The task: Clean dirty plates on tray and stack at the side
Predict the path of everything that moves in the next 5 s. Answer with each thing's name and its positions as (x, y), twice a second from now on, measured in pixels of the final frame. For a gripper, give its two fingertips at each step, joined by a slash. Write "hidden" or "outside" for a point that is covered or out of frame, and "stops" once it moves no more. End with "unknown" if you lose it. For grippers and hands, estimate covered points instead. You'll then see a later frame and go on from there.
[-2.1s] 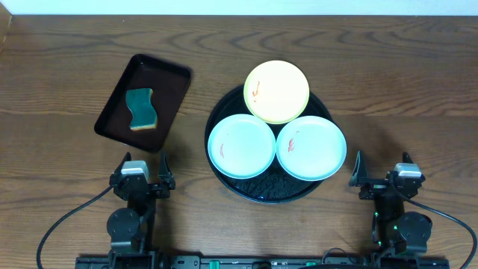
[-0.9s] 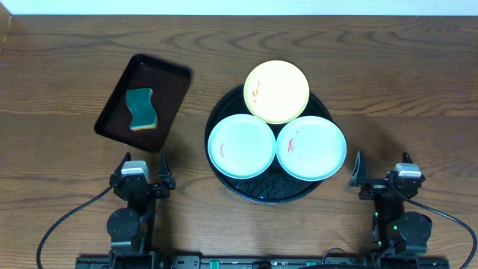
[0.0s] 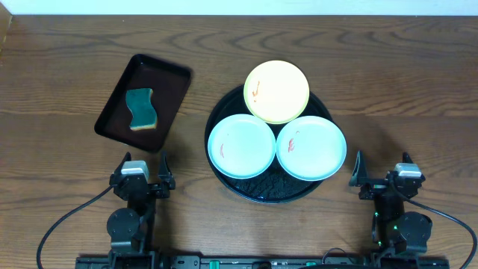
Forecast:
robot's left gripper: (132, 153)/(164, 151) (132, 153)/(164, 151) (132, 153)/(164, 151) (132, 153)/(164, 151) (156, 148)/(184, 153) (169, 153)/(196, 183) (167, 161)/(196, 180) (174, 139)/(200, 147) (142, 128)/(172, 116) (123, 81)/(153, 70) (117, 102)/(142, 91)

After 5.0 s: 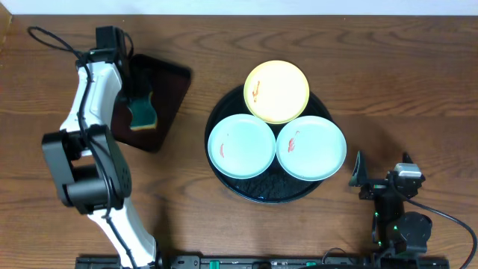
green and yellow sponge: (141, 109) (141, 109) (141, 109) (141, 106) (142, 104) (140, 100) (140, 94) (140, 88) (141, 85) (141, 92) (139, 92)
robot's left gripper: (117, 102)/(142, 91) (129, 110)/(154, 101) (134, 116)/(154, 108) (133, 110)/(154, 103) (132, 107)/(154, 100) (138, 103)/(146, 100) (127, 65)/(130, 65) (131, 69)/(134, 68) (139, 82)/(142, 81) (129, 64)/(132, 63) (137, 89)/(139, 88)

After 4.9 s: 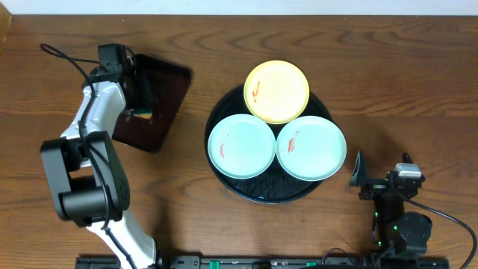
green and yellow sponge: (141, 98) (131, 69) (127, 64) (138, 97) (174, 88) (232, 136) (243, 145) stops
robot's left gripper: (139, 98)/(142, 97) (128, 67)/(131, 66) (119, 59)/(122, 58) (135, 88)/(138, 87) (182, 92)/(185, 91) (246, 141)/(249, 140) (239, 142)/(241, 141) (242, 144)/(245, 143) stops
robot's right gripper: (361, 152)/(403, 154) (361, 152)/(403, 154) (361, 152)/(403, 154) (361, 152)/(403, 154) (361, 152)/(403, 154) (361, 152)/(403, 154) (361, 152)/(403, 154) (358, 148)/(401, 146) (358, 157)/(395, 139) (338, 109)/(371, 100) (303, 106)/(310, 105)

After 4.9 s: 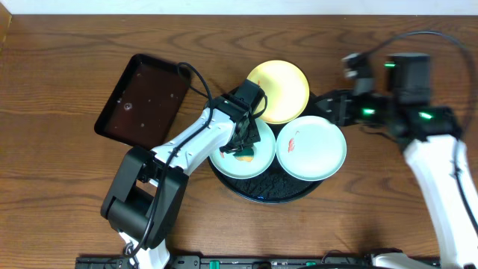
robot's left gripper: (242, 143)/(245, 143) (242, 143)/(245, 142) (242, 143)/(245, 142) (242, 143)/(245, 142) (241, 144)/(247, 142) (235, 145)/(253, 140) (241, 143)/(245, 142) (240, 146)/(242, 145) (233, 145)/(235, 145) (237, 139)/(239, 139) (235, 144)/(237, 144)
robot's right gripper: (311, 103)/(319, 102) (274, 121)/(282, 120) (271, 126)/(277, 126) (266, 133)/(270, 132) (270, 133)/(270, 133) (270, 134)/(270, 134) (270, 135)/(270, 135) (271, 135)/(271, 135) stops

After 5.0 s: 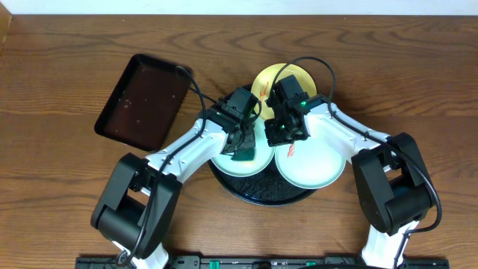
green and yellow sponge: (242, 144) (225, 140) (196, 114) (165, 121) (142, 125) stops
light blue plate: (242, 145) (239, 143) (240, 148) (243, 133) (246, 114) (251, 97) (249, 103) (265, 108) (311, 110) (357, 111) (376, 112)
robot's left gripper: (237, 143)/(239, 143) (206, 139)/(208, 139) (187, 111)/(189, 111) (161, 115)/(163, 115) (133, 119)/(135, 118) (129, 125)/(131, 124) stops
robot's right gripper: (273, 138)/(273, 138) (271, 139)/(271, 139) (271, 140)/(271, 140) (273, 123)/(273, 123) (282, 101)/(282, 101) (276, 89)/(276, 89) (275, 92)/(275, 92) (314, 86)/(314, 86) (413, 98)/(413, 98) (406, 120)/(413, 128) (343, 85)/(367, 100)

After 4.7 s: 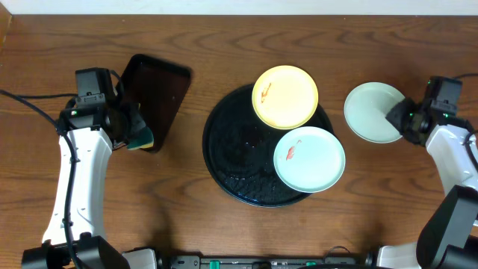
green and yellow sponge: (138, 129) (140, 127) (142, 125) (143, 123) (192, 123) (237, 127) (240, 133) (236, 124) (252, 112) (233, 120) (194, 114)
yellow plate: (285, 97) (278, 100) (270, 103) (262, 105) (249, 123) (246, 129) (249, 128) stops
robot's left gripper: (131, 125)/(133, 124) (131, 125)/(133, 124) (132, 125)/(134, 124) (139, 119)/(141, 118) (190, 120)/(191, 119) (237, 126)/(238, 126) (234, 133)/(236, 133) (208, 112)/(210, 112) (250, 112)/(252, 111) (222, 126)/(223, 126) (183, 101)/(185, 100)
robot's right gripper: (392, 112)/(402, 122) (315, 92)/(343, 102) (303, 106)/(316, 112) (291, 113)/(291, 113) (273, 131)/(273, 131) (277, 133)/(277, 133) (280, 131)/(280, 131) (280, 133)/(280, 133) (280, 133)/(280, 133) (280, 133)/(280, 133) (281, 125)/(281, 125)

